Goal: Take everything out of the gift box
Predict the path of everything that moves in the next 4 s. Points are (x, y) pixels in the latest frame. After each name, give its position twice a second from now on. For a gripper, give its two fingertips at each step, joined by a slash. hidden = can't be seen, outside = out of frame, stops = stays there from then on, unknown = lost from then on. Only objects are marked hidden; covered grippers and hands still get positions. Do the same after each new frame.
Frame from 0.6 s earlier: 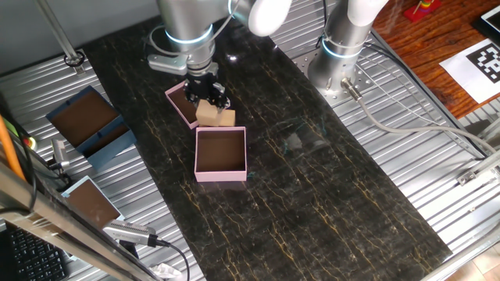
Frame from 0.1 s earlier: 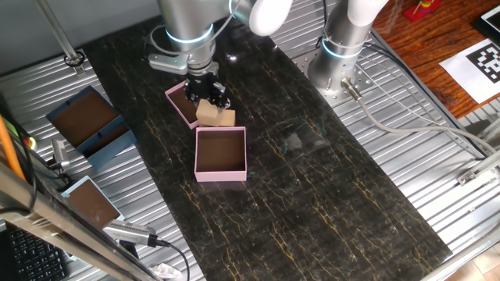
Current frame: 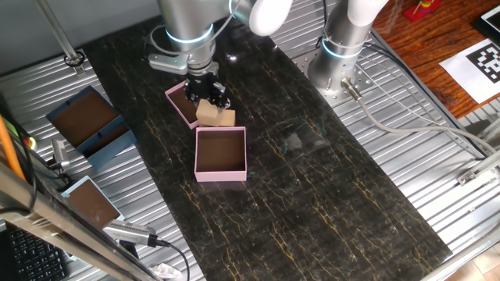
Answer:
wooden block: (209, 112) (203, 104) (197, 97) (196, 94) stops
gripper: (218, 111)/(200, 108) (218, 111)/(199, 107) (225, 107)/(193, 101) (231, 112)/(202, 104) (236, 128)/(223, 121) (246, 141)/(245, 141) (250, 140)/(250, 140) stops

